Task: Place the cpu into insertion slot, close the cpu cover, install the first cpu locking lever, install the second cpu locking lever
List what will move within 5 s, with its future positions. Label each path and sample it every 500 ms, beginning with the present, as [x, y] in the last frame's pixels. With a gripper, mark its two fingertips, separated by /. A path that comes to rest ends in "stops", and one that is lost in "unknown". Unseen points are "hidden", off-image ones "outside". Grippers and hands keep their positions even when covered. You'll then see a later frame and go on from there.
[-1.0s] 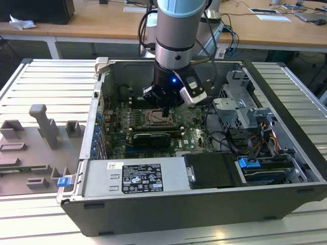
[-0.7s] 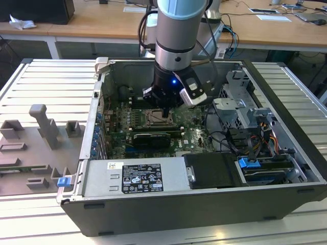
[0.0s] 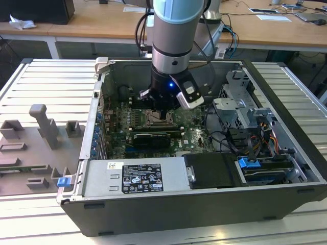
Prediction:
metal cpu locking lever: [167, 119] [166, 120] [165, 120] [163, 121] [162, 122] [160, 122] [160, 122] [159, 123] stops
gripper: [164, 119]/[163, 119] [163, 119]/[163, 119] [160, 120]/[160, 120] [156, 122]/[156, 122] [155, 124]/[154, 124] [153, 125]/[153, 125] [153, 125]/[153, 125] [151, 126]/[151, 126] [149, 126]/[149, 126] [146, 127]/[146, 127] [144, 128]/[144, 128]

